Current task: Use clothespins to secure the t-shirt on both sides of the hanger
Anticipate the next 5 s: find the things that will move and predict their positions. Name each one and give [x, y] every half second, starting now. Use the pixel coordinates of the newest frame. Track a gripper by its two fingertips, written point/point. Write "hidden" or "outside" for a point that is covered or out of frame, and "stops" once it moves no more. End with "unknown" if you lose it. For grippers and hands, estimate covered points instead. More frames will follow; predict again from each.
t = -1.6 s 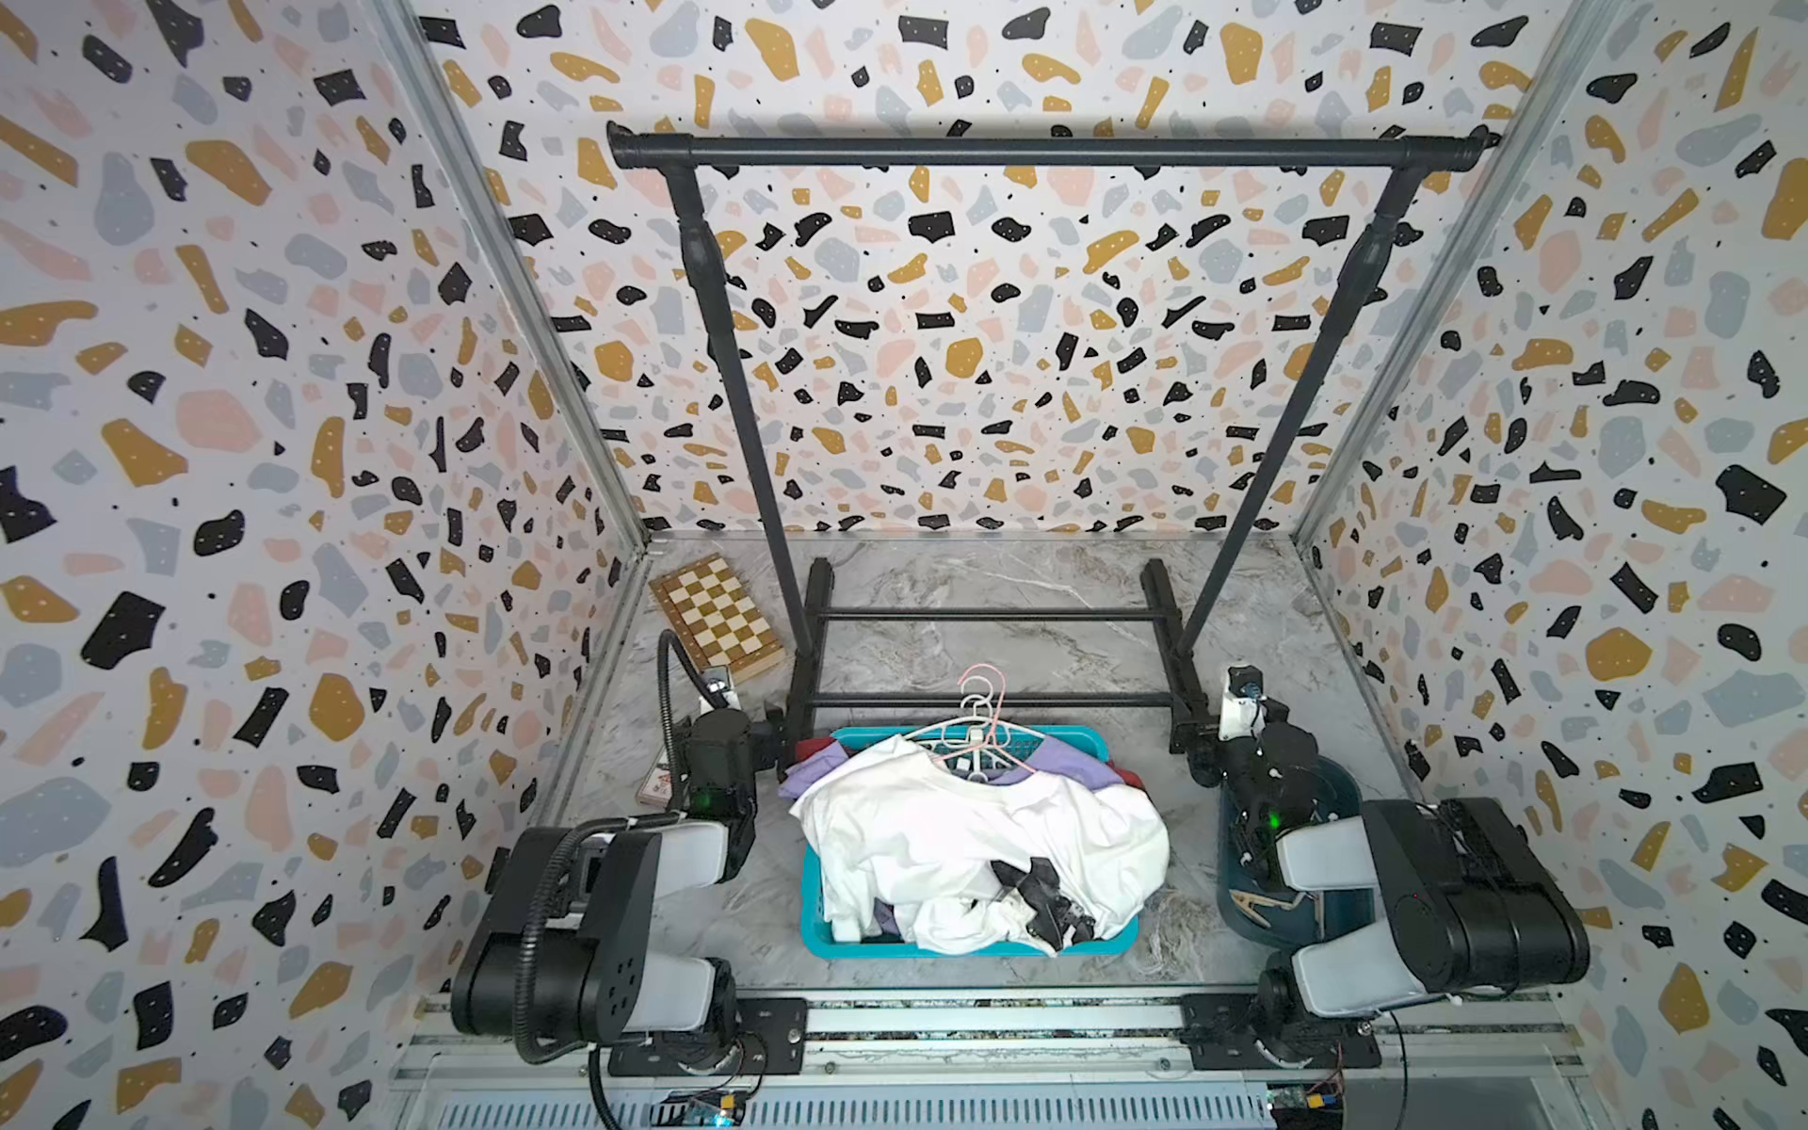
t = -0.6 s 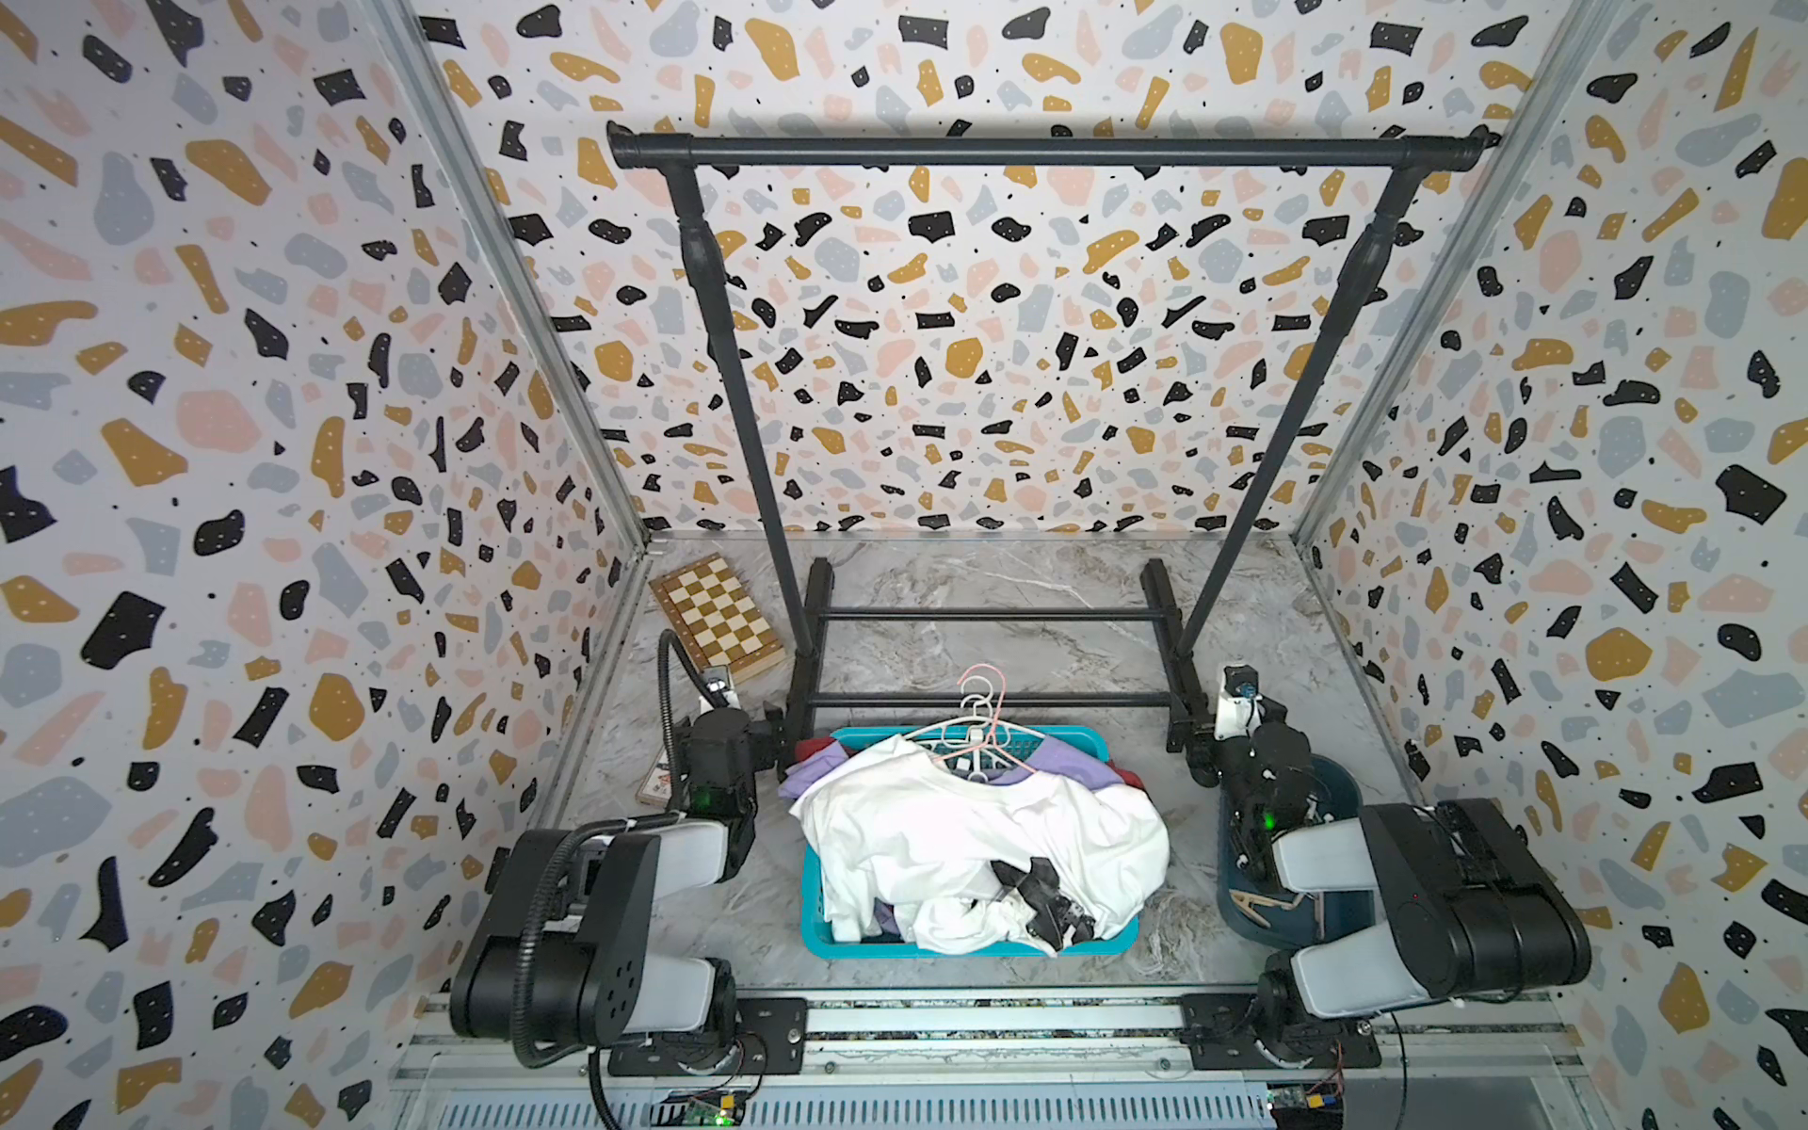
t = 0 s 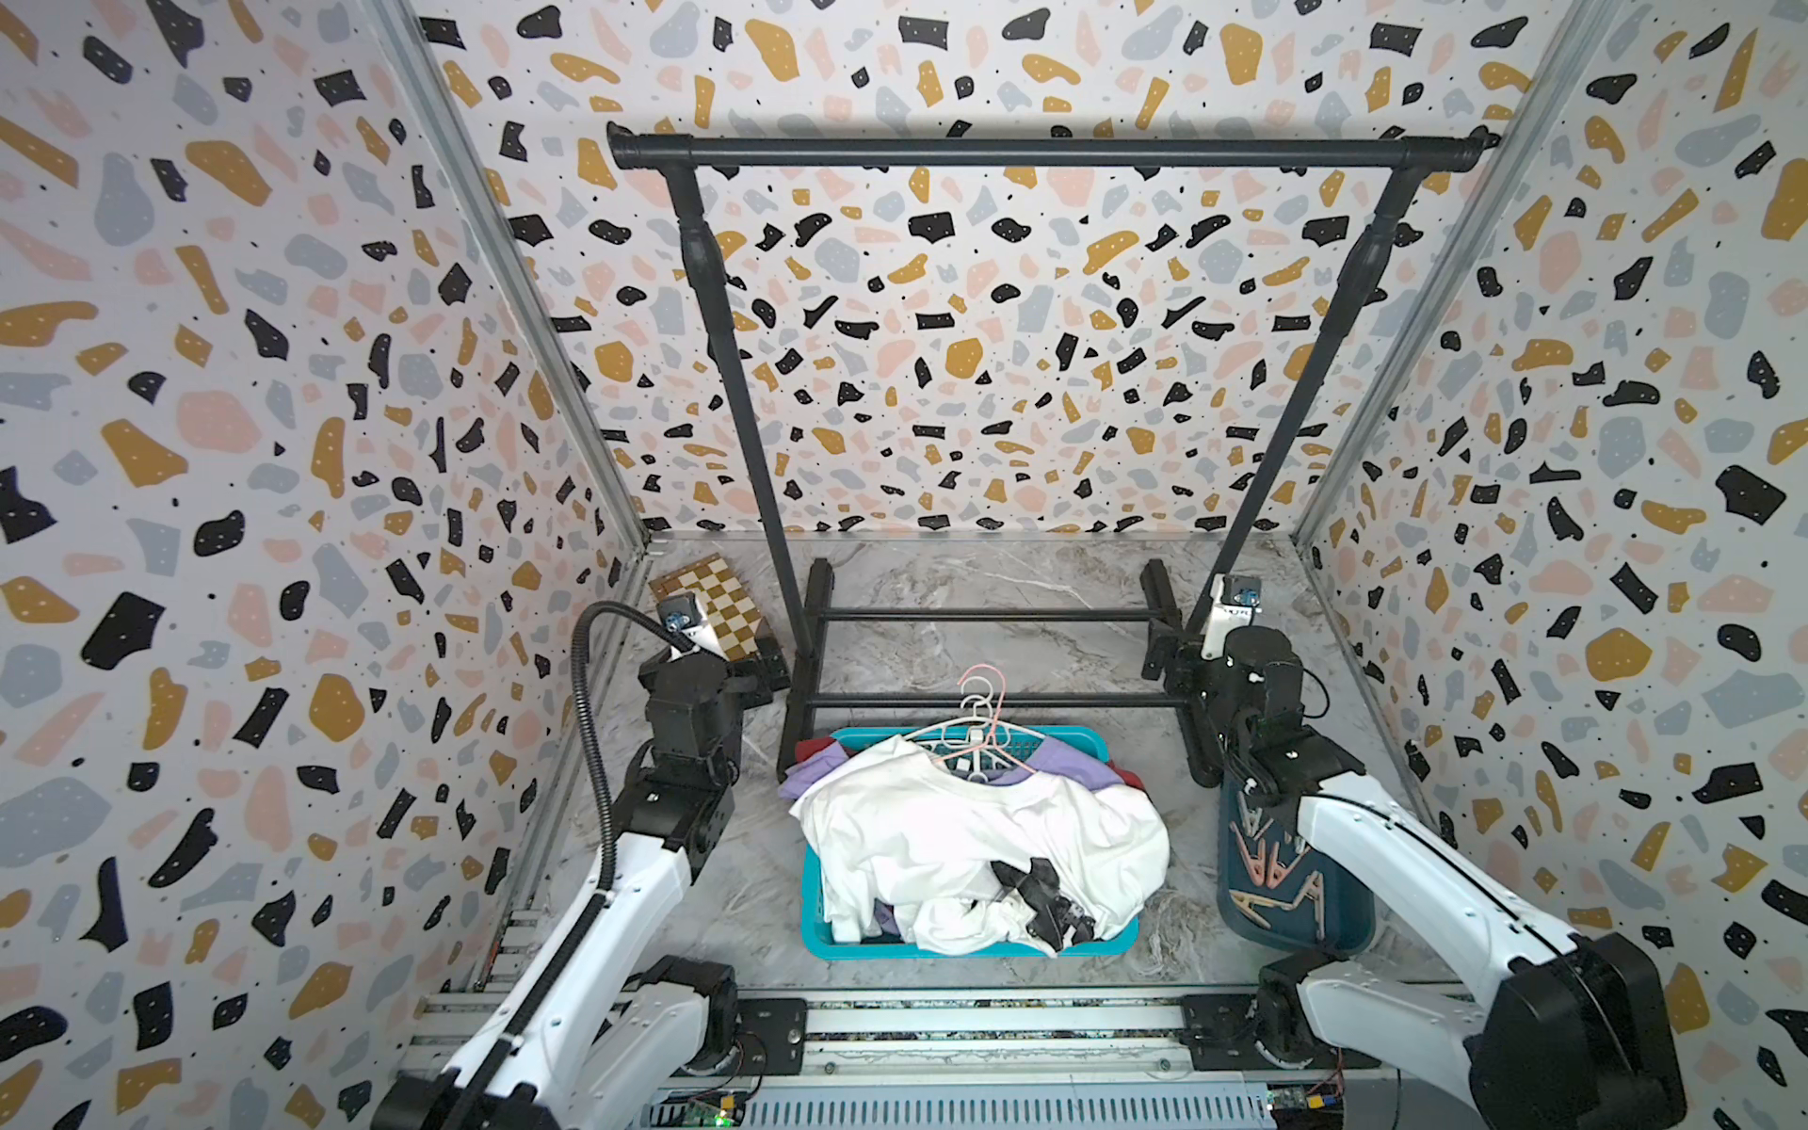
white printed t-shirt: [977, 845] [977, 845] [977, 845] [977, 845] [977, 845] [977, 844] [977, 840] [983, 828] [983, 831] [985, 812] [983, 785]
pink hanger: [980, 737] [980, 737] [980, 737] [981, 736] [982, 732] [985, 726] [993, 714] [1003, 692] [1003, 701] [1015, 672] [1011, 630]
robot's left gripper: [686, 642]/[765, 623] [782, 701]/[846, 697] [813, 727]/[868, 731] [817, 737]/[872, 746] [819, 739]/[873, 748] [819, 740]/[873, 749] [824, 736]/[874, 748] [833, 702]/[881, 726] [856, 699]/[891, 731] [857, 702]/[894, 739] [863, 660]/[901, 697]
robot's right gripper: [1153, 623]/[1227, 630] [1065, 711]/[1118, 685] [1009, 767]/[1040, 736] [1005, 768]/[1030, 743] [1006, 754]/[1020, 740] [1012, 742]/[1019, 736] [1019, 731]/[1020, 730] [1028, 703]/[1030, 701] [1030, 708]/[1031, 706] [1038, 693]/[1039, 691] [1038, 636]/[1039, 634]

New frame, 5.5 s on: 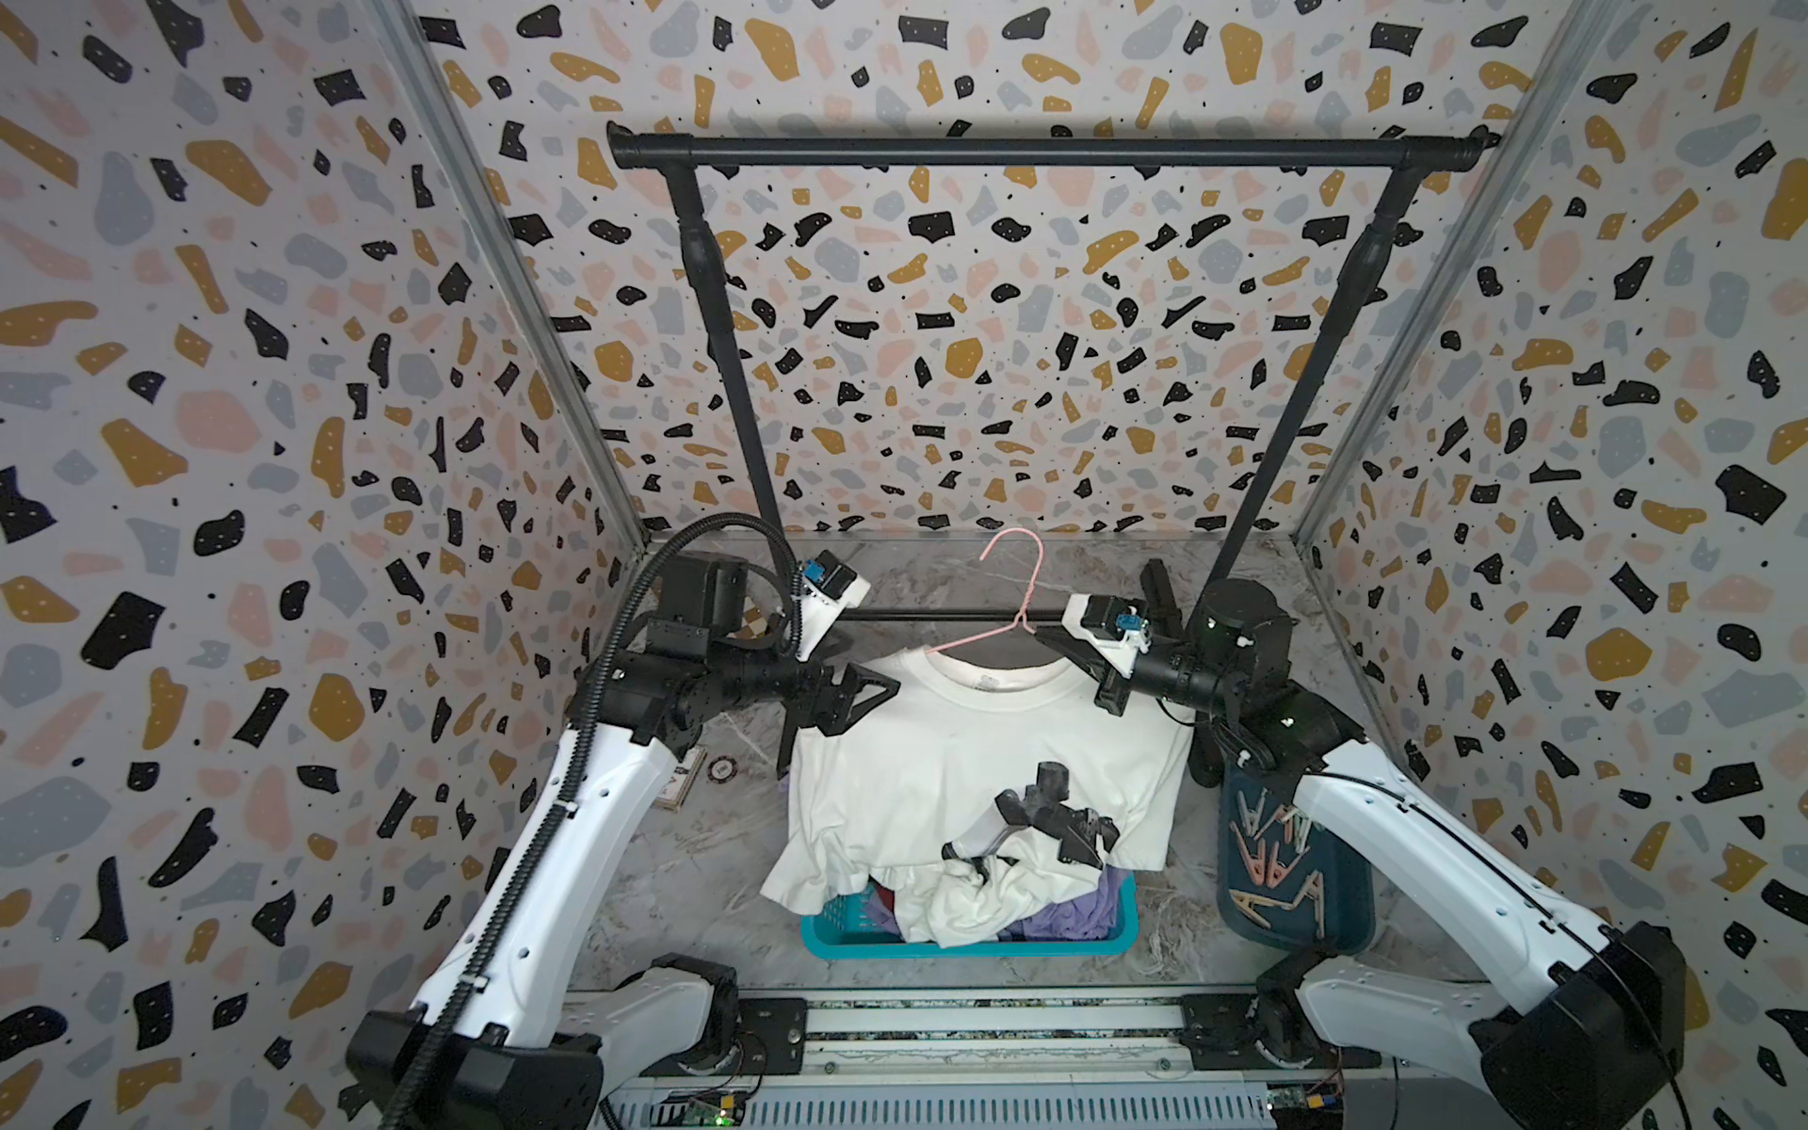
pink hanger: [1011, 630] [1020, 638] [1018, 640] [1016, 640] [1013, 642] [1000, 670] [981, 702] stops
robot's left gripper: [855, 644]/[896, 687] [866, 649]/[899, 692] [886, 668]/[907, 705] [894, 678]/[911, 707] [902, 689]/[911, 704] [906, 698]/[906, 698] [910, 705]/[910, 706] [912, 722]/[912, 723] stops
robot's right gripper: [1037, 635]/[1037, 633] [1047, 644]/[1048, 642] [1041, 651]/[1041, 649] [1041, 646]/[1041, 644] [1040, 642]/[1041, 640] [1037, 642]/[1047, 611] [1028, 643]/[1058, 584] [1013, 657]/[1040, 611] [981, 702]/[993, 664] [974, 721]/[982, 692] [968, 723]/[975, 698]

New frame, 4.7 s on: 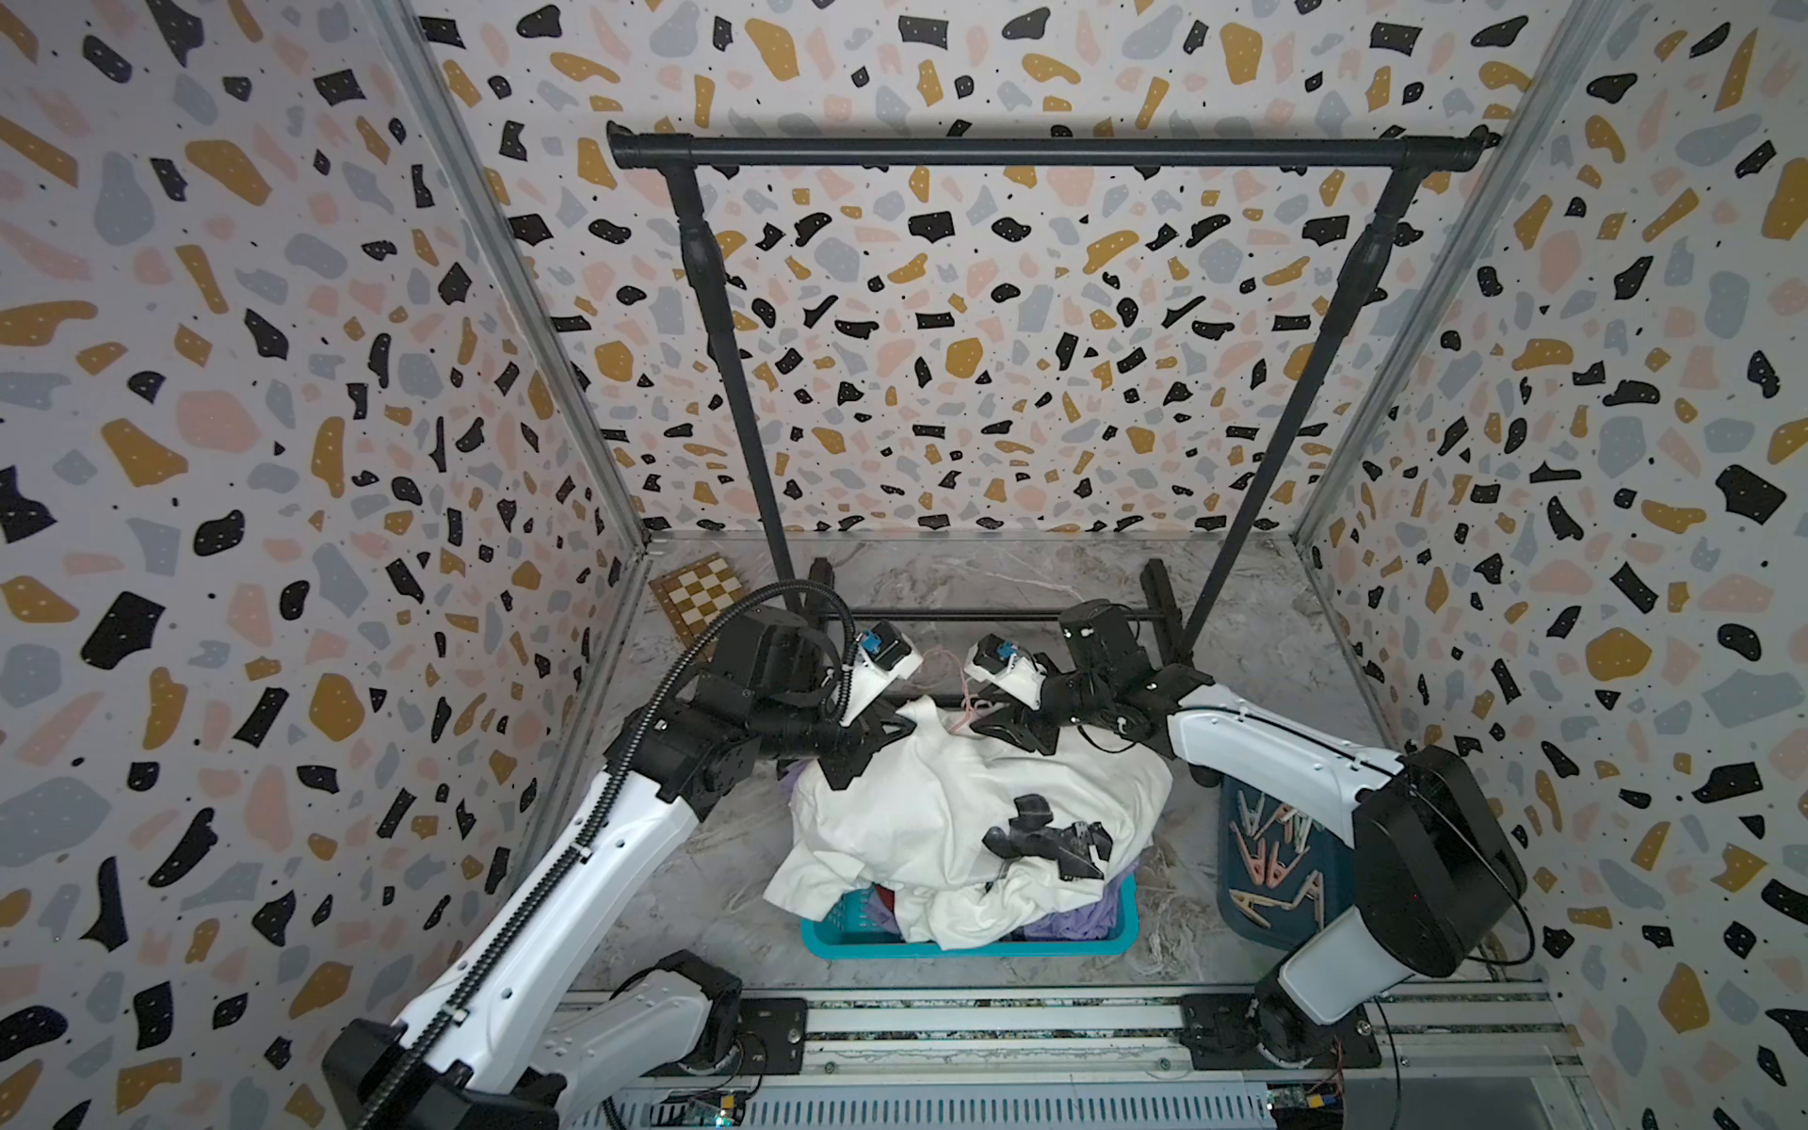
white printed t-shirt: [963, 814] [963, 813] [963, 812] [963, 811] [968, 803] [974, 789] [980, 774] [988, 760] stops
pink hanger: [975, 718] [977, 707] [980, 697] [983, 686] [993, 671] [1004, 642] [1016, 627] stops
robot's left gripper: [913, 727]/[913, 727] [914, 728]/[915, 729] [914, 728]/[916, 730] [907, 719]/[919, 737] [889, 693]/[921, 737] [876, 658]/[916, 710] [851, 625]/[893, 671] [865, 613]/[901, 662] [853, 604]/[891, 652] [860, 604]/[893, 656] [878, 618]/[898, 658]
robot's right gripper: [972, 728]/[979, 699] [964, 722]/[971, 699] [970, 707]/[975, 695] [982, 674]/[986, 665] [992, 670]/[995, 664] [1001, 626]/[1003, 620] [1012, 623]/[1014, 618] [1045, 607]/[1047, 603] [1034, 626]/[1036, 622] stops

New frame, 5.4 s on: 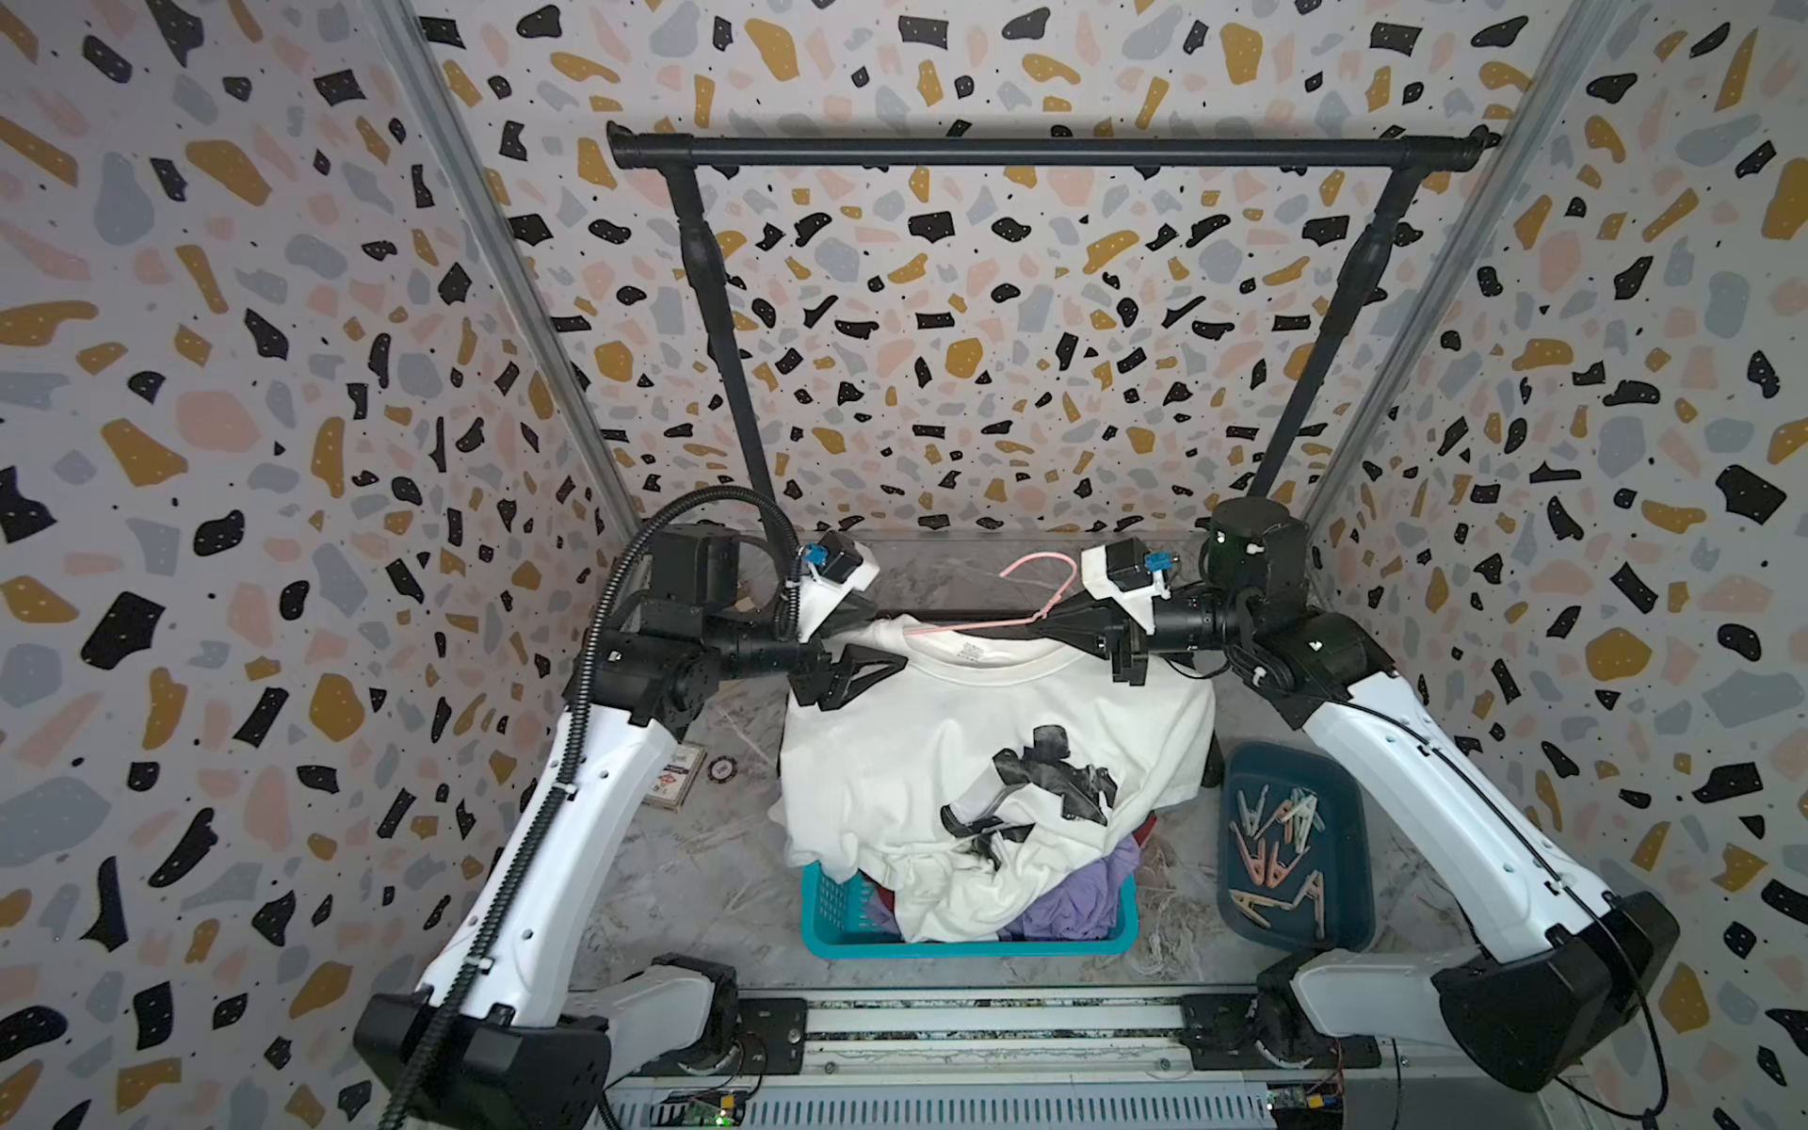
robot's left gripper: [878, 613]/[904, 661] [900, 634]/[912, 658] [918, 667]/[918, 669] [916, 673]/[917, 675] [906, 684]/[907, 685] [913, 682]/[914, 684] stops
robot's right gripper: [1027, 627]/[1027, 623] [1029, 630]/[1029, 626] [1034, 616]/[1034, 609] [1033, 647]/[1047, 564] [1087, 594]/[1151, 551] [1192, 671]/[1257, 682] [1194, 758]/[1245, 778] [1206, 790]/[1222, 797] [1189, 797]/[1195, 799] [1216, 765]/[1260, 792] [1226, 781]/[1259, 802]

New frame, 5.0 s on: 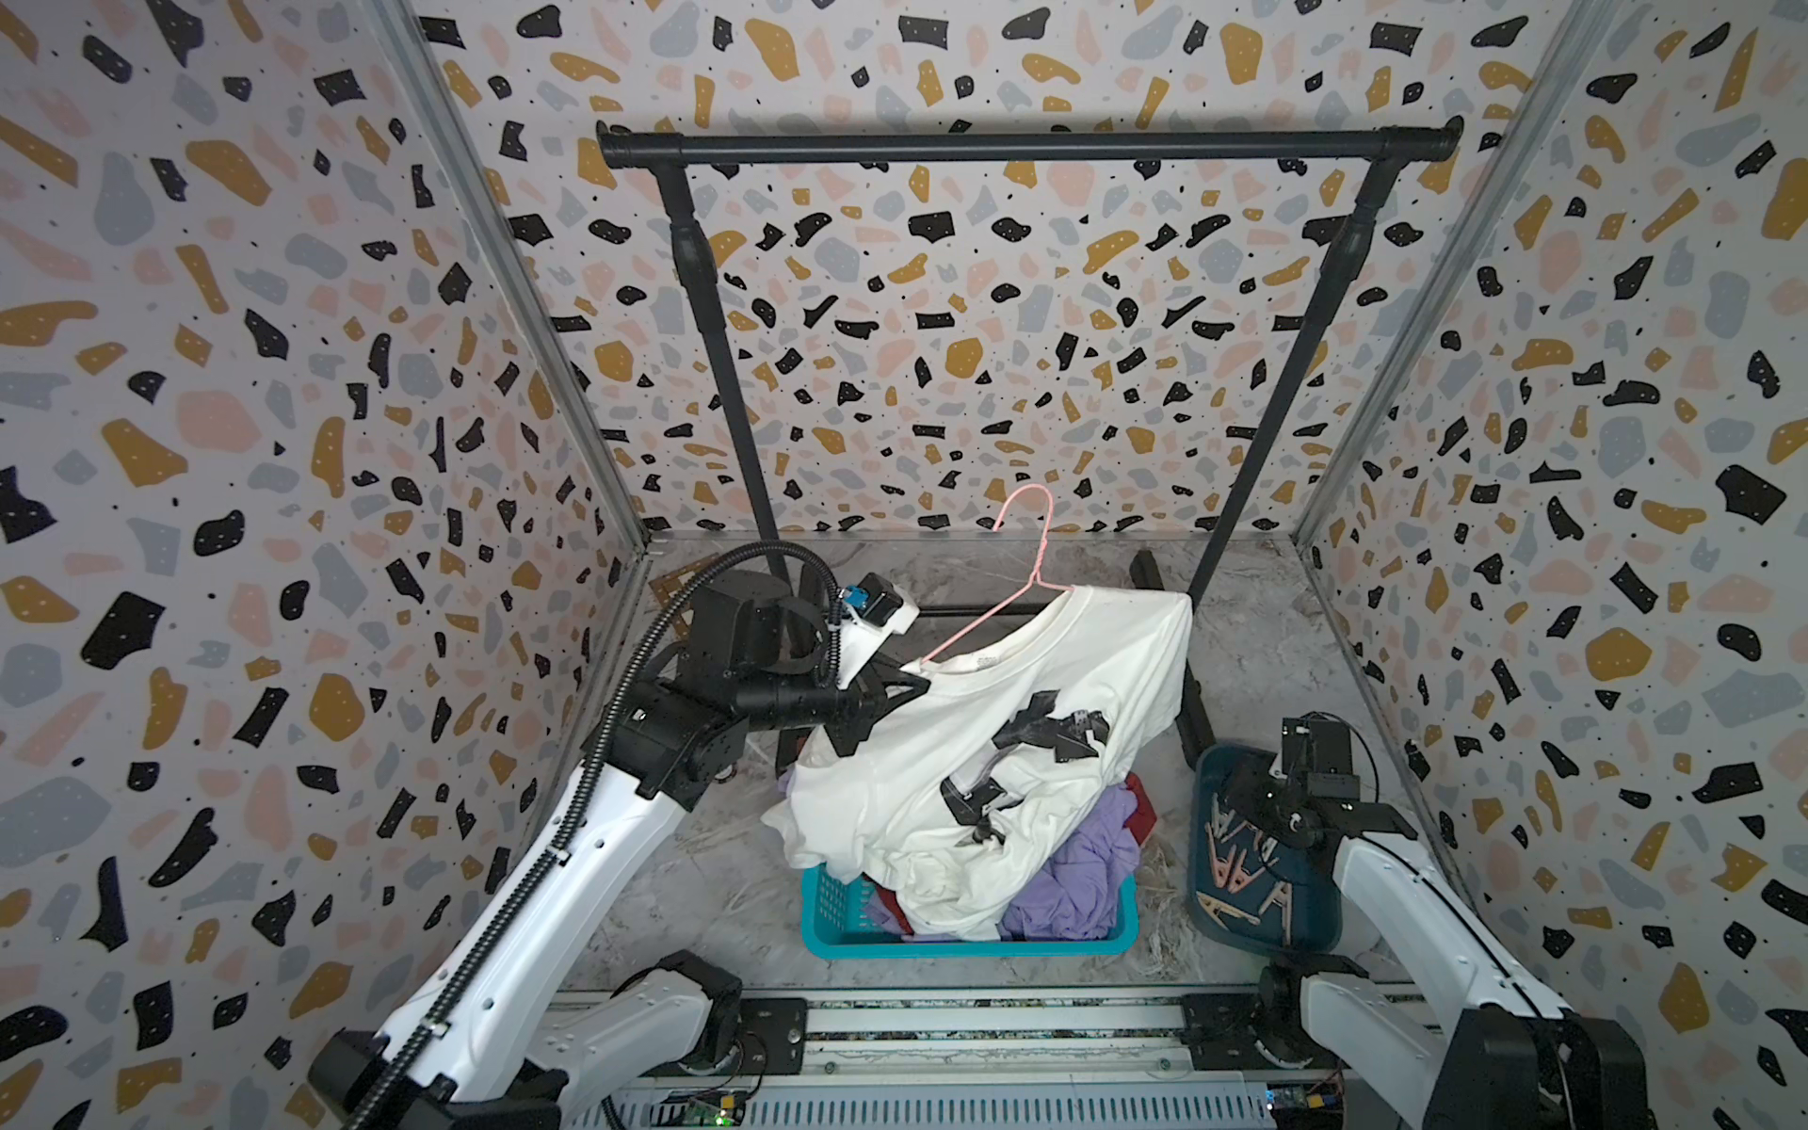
robot's right gripper: [1226, 781]/[1259, 802] [1203, 789]/[1236, 804] [1206, 790]/[1240, 808] [1206, 792]/[1237, 809] [1195, 791]/[1225, 805] [1197, 789]/[1220, 799] [1211, 787]/[1246, 806] [1204, 792]/[1237, 810] [1223, 790]/[1248, 804] [1234, 787]/[1270, 811] [1207, 793]/[1251, 821]

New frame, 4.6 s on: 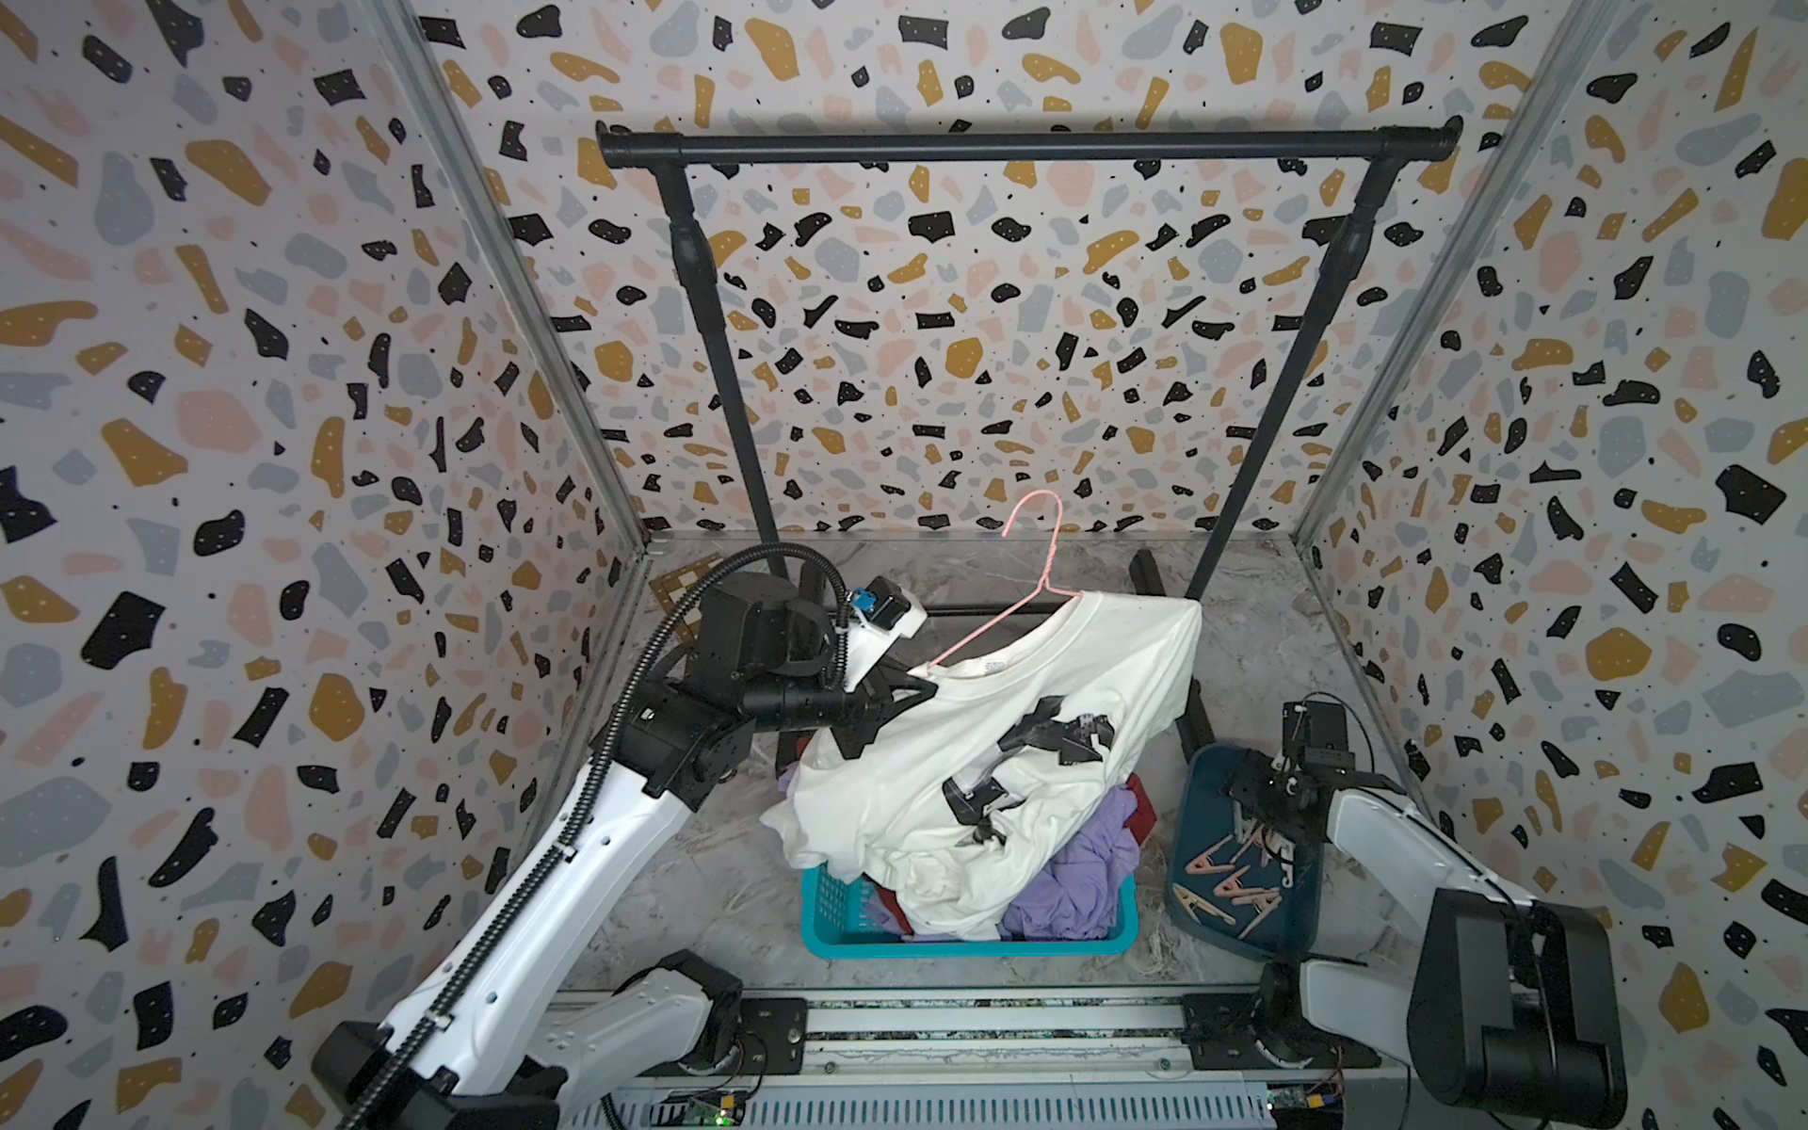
robot's right gripper: [1228, 781]/[1271, 810] [1208, 795]/[1249, 821] [1217, 798]/[1240, 813] [1222, 784]/[1251, 805] [1215, 788]/[1247, 809] [1214, 791]/[1237, 804] [1219, 791]/[1231, 798] [1229, 790]/[1238, 795] [1249, 732]/[1257, 736] [1242, 628]/[1251, 630] [1207, 559]/[1215, 556]

